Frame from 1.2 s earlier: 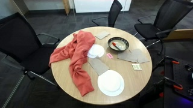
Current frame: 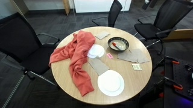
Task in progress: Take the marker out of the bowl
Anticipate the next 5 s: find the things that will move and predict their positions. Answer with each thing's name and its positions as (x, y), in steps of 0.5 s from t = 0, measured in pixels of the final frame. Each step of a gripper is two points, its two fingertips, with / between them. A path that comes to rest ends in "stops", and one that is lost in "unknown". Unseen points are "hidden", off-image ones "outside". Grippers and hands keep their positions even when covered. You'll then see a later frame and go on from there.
marker with red cap: (116, 46) (116, 46) (116, 46) (116, 46) (116, 46) (116, 46) (116, 46) (116, 46) (116, 46) (117, 46) (118, 42)
gripper: (150, 7)/(143, 9) (141, 21)/(134, 24) (135, 28)/(128, 31) (135, 29)/(128, 32) (130, 35)/(123, 39) (125, 38)/(119, 42) (123, 41)/(116, 44) (122, 42)/(116, 46) (121, 43)/(115, 47) (119, 45)/(116, 47) (117, 45)/(116, 46)

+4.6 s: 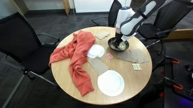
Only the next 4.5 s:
marker with red cap: (117, 47) (118, 40) (119, 34) (125, 29) (130, 31) (129, 33) (127, 36) (126, 37) stops
gripper: (118, 46)/(116, 47) (117, 44)/(115, 45) (118, 34)/(117, 35) (125, 28)/(124, 29) (130, 30)/(128, 31) (128, 36)/(127, 36) (126, 37)/(124, 37) (127, 35)/(122, 36) (128, 30)/(120, 31) (128, 26)/(120, 27)

